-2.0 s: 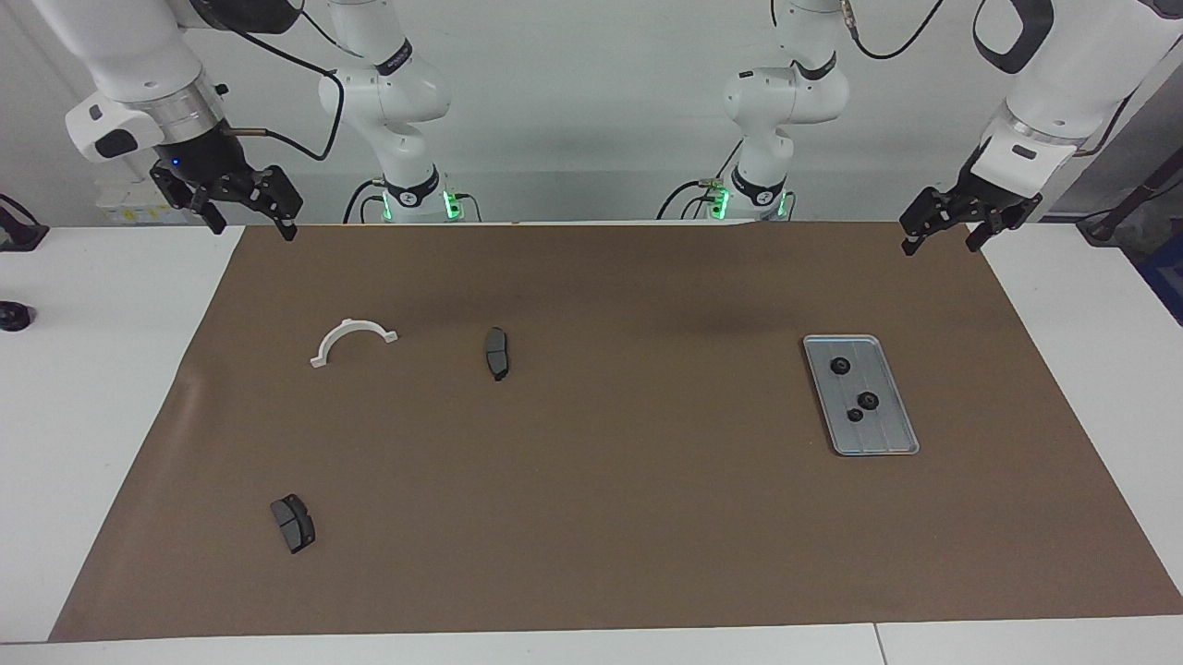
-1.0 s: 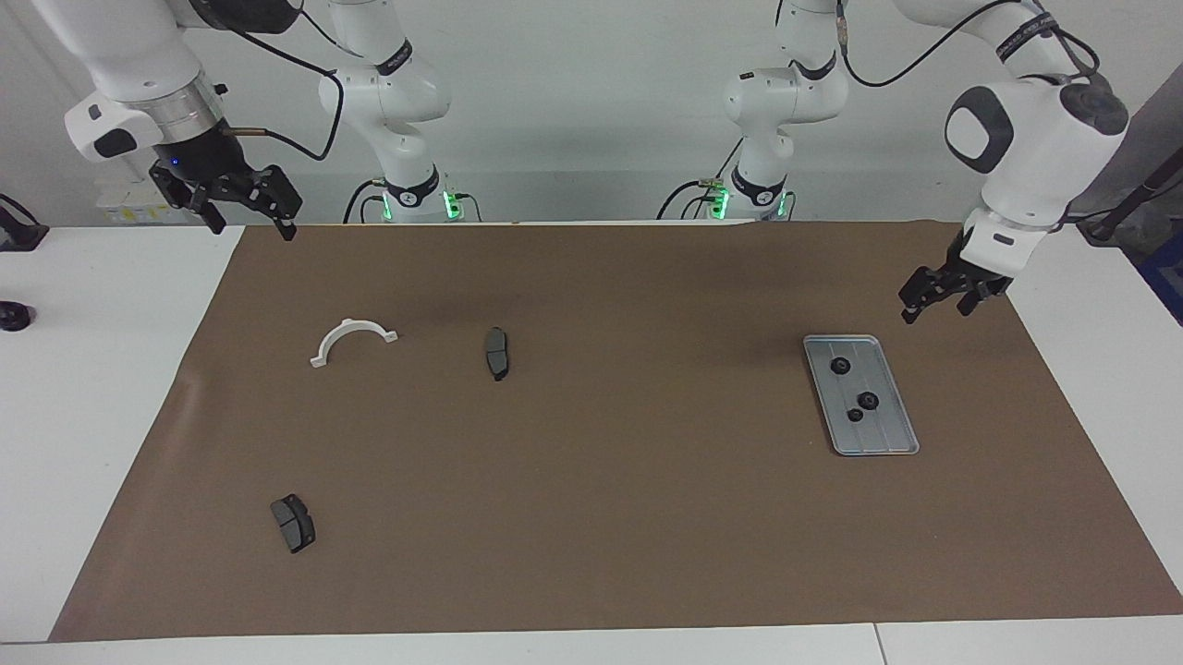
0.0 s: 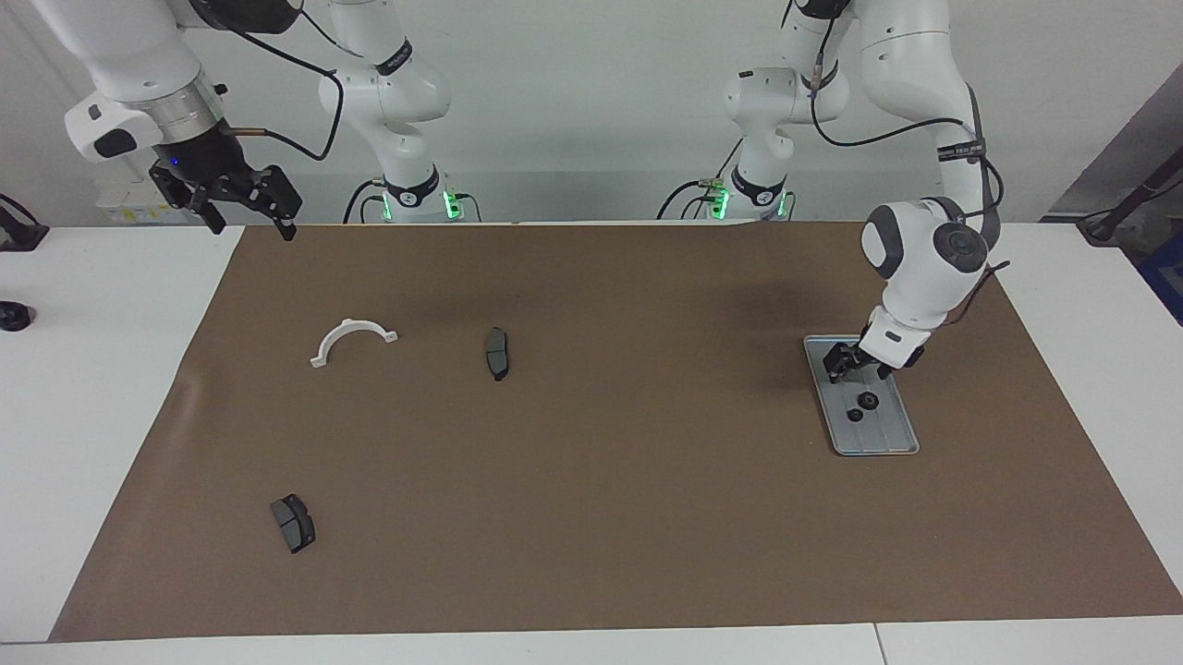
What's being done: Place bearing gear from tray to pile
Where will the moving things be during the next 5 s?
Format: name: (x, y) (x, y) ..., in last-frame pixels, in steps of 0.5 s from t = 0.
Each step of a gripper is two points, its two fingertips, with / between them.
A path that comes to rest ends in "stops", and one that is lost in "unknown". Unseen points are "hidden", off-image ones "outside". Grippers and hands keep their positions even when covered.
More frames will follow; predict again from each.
black bearing gear: (839, 366) (839, 366) (840, 365) (832, 367) (751, 379) (640, 384) (604, 391) (591, 393) stops
robot's left gripper: (835, 382)/(881, 377) (828, 376)/(862, 373) (836, 374)/(853, 373) (843, 375)/(861, 373) (745, 388)/(763, 385) (608, 387)/(627, 387) (566, 385)/(614, 389) (745, 439)/(793, 429) (888, 416)/(934, 409) (868, 405)/(913, 400) (848, 404)/(886, 402)
robot's right gripper: (222, 229)/(287, 235) (221, 229)/(287, 236) (220, 229)/(286, 236) (220, 229)/(286, 236) (219, 230)/(285, 237) (218, 238)/(284, 244) (223, 292)/(291, 298) (379, 361)/(441, 365) (545, 384)/(600, 382) (562, 398)/(611, 397) (572, 395)/(606, 393)

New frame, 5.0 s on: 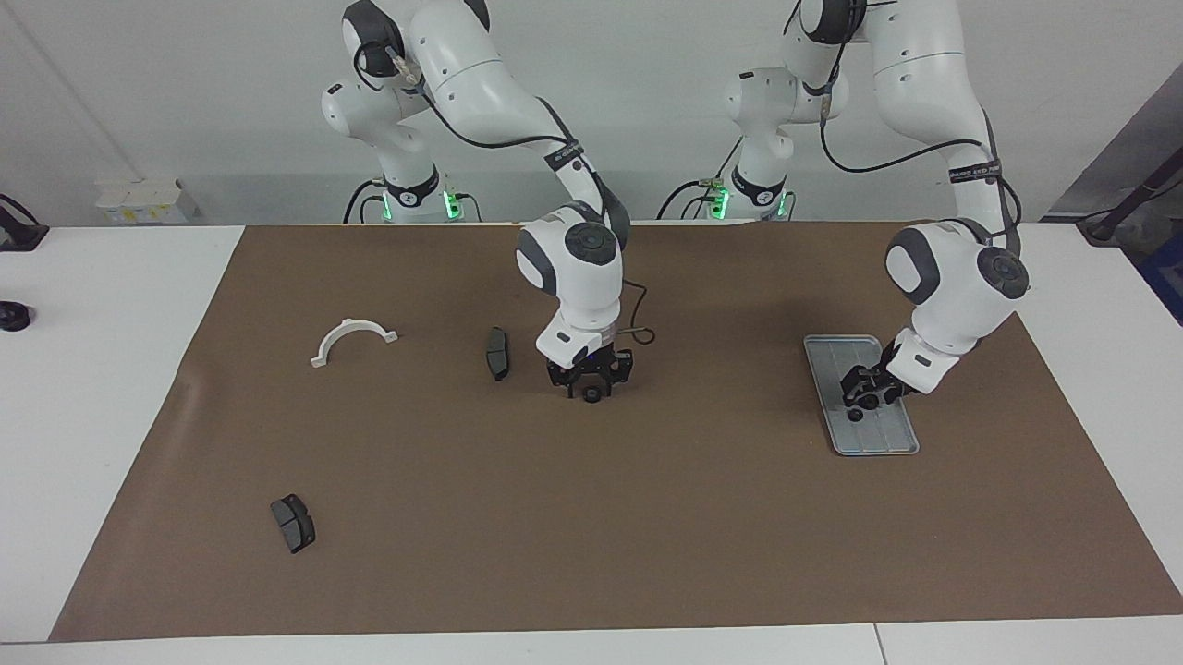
black bearing gear: (591, 393) (591, 393) (591, 393) (582, 392) (444, 375) (333, 389) (322, 410) (331, 418) stops
black bearing gear: (867, 399) (867, 399) (867, 399) (870, 402) (762, 399) (629, 378) (571, 380) stops
robot's left gripper: (849, 404)/(887, 402) (847, 401)/(877, 399) (854, 401)/(870, 400) (867, 403)/(884, 403) (763, 403)/(780, 401) (605, 376)/(623, 375) (546, 367)/(577, 369) (630, 414)/(679, 407) (806, 435)/(851, 421) (876, 419)/(921, 409) (861, 420)/(896, 414)
robot's right gripper: (571, 395)/(607, 393) (574, 395)/(606, 393) (577, 396)/(607, 394) (578, 396)/(596, 395) (444, 365)/(466, 367) (309, 384)/(330, 386) (314, 411)/(334, 412) (298, 408)/(348, 412) (403, 381)/(459, 382) (520, 369)/(573, 366) (540, 396)/(587, 391)

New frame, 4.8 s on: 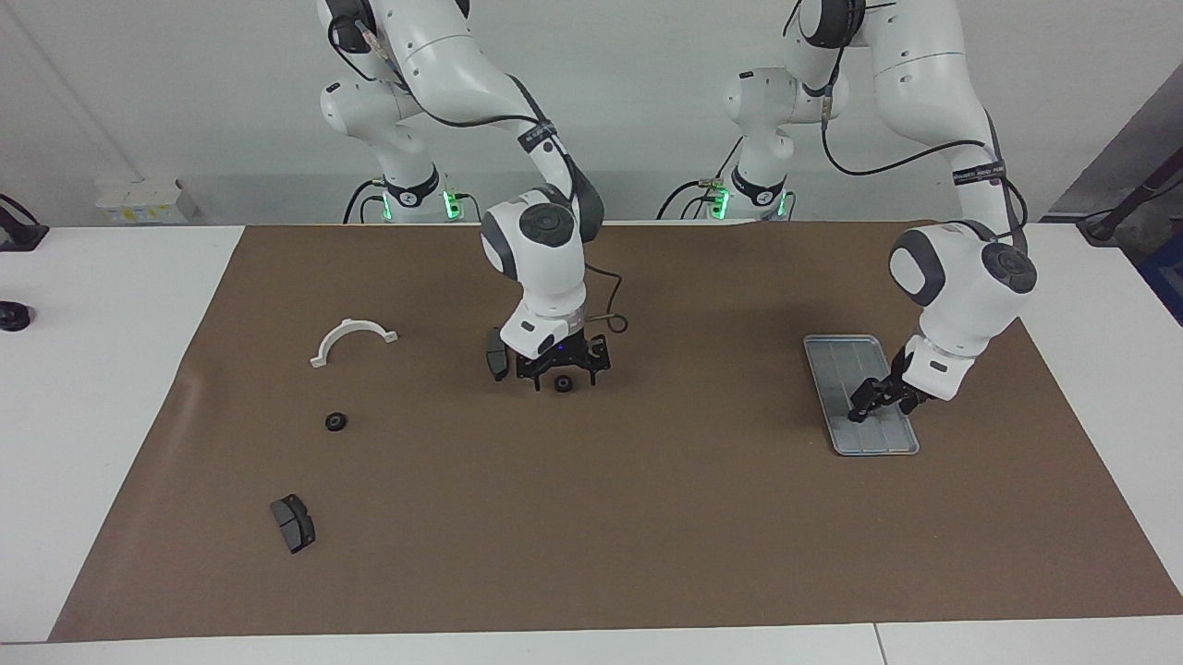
black bearing gear: (564, 382) (564, 382) (564, 382) (558, 385) (440, 358) (400, 371) (391, 386) stops
small black bearing gear: (854, 414) (854, 414) (854, 414) (854, 414) (856, 417) (800, 423) (688, 409) (575, 389) (552, 390) stops
robot's left gripper: (861, 420)/(904, 412) (849, 418)/(877, 414) (838, 415)/(862, 412) (843, 414)/(859, 412) (848, 415)/(859, 414) (844, 428)/(855, 426) (677, 410)/(689, 409) (549, 377)/(561, 378) (528, 375)/(571, 380) (711, 404)/(762, 397) (876, 347)/(928, 342)
robot's right gripper: (539, 387)/(590, 382) (547, 392)/(585, 388) (552, 392)/(580, 389) (553, 393)/(571, 391) (433, 360)/(454, 361) (375, 375)/(395, 375) (376, 393)/(402, 393) (339, 391)/(394, 393) (312, 355)/(372, 360) (408, 374)/(467, 374) (526, 385)/(579, 382)

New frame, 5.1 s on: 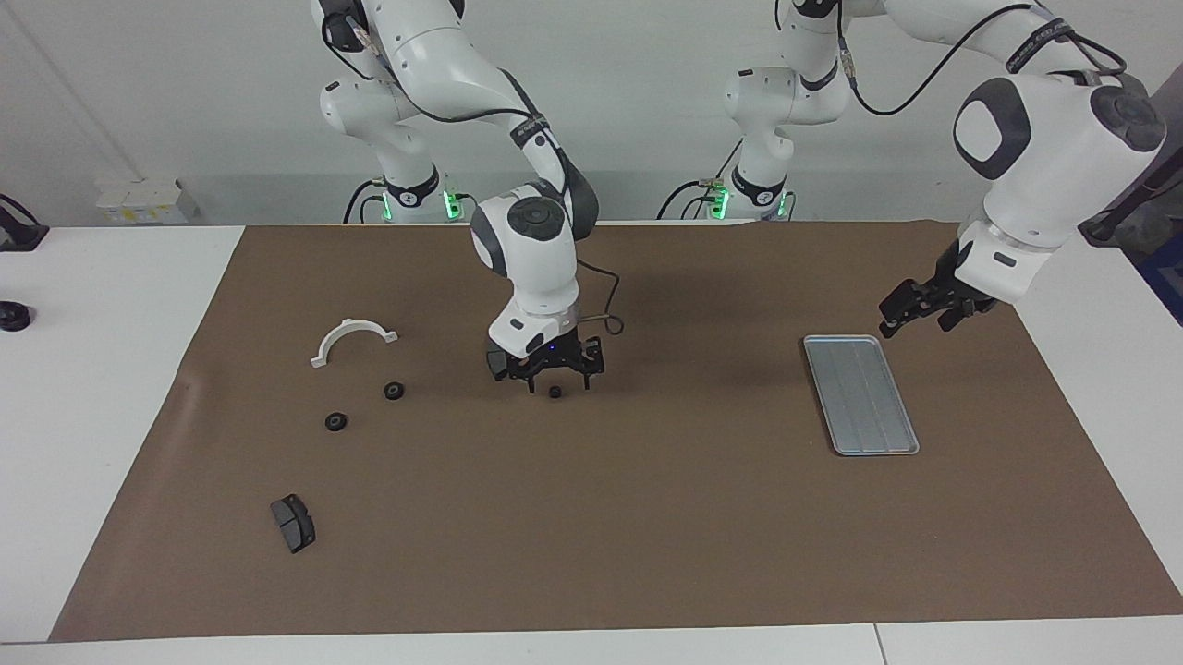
small black bearing gear: (555, 392) (555, 392) (555, 392) (555, 392) (551, 393) (429, 407) (370, 440) (381, 453) stops
robot's left gripper: (889, 331)/(943, 325) (900, 263)/(956, 256) (886, 270)/(941, 264) (886, 272)/(940, 265) (888, 276)/(943, 269) stops
robot's right gripper: (533, 390)/(584, 387) (540, 401)/(569, 400) (541, 398)/(568, 397) (546, 397)/(564, 395) (545, 396)/(558, 396) (421, 410)/(435, 411) (363, 444)/(377, 445) (337, 446)/(384, 451) (269, 348)/(332, 357) (241, 258)/(308, 265) (224, 252)/(291, 257)

